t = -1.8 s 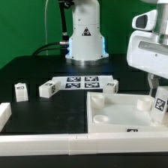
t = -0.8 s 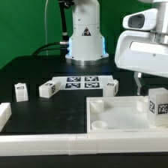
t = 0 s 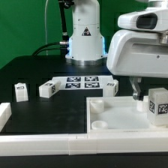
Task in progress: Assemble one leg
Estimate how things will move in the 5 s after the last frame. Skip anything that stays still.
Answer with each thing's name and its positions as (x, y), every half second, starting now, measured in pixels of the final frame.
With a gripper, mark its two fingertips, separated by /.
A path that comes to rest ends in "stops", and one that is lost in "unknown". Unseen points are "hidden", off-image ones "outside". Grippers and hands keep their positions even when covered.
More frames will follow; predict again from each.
gripper: (142, 99)/outside (150, 100)/(166, 101) (151, 100)/outside (156, 99)/outside (155, 99)/(166, 104) (147, 98)/outside (143, 99)/outside (144, 101)/outside (153, 102)/outside (153, 102)/outside (155, 100)/outside

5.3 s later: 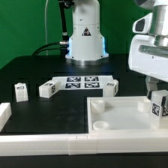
gripper: (155, 101)/(165, 106) (149, 100)/outside (147, 99)/outside (141, 98)/outside (147, 99)/outside (151, 99)/(166, 100) (151, 98)/(166, 101) (152, 98)/(160, 102) (151, 97)/(159, 102) (145, 97)/outside (140, 99)/outside

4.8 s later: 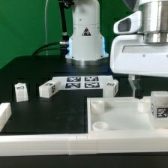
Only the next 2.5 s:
white table leg with tags: (161, 110) (161, 110) (162, 109) (161, 109) (150, 109) (137, 109)
white square tabletop: (128, 117) (128, 116) (128, 115) (128, 115) (122, 115) (114, 114)
gripper: (142, 98)/outside (143, 100)/outside (153, 101)/outside (153, 101)/outside (143, 100)/(158, 103) (126, 98)/(138, 103)

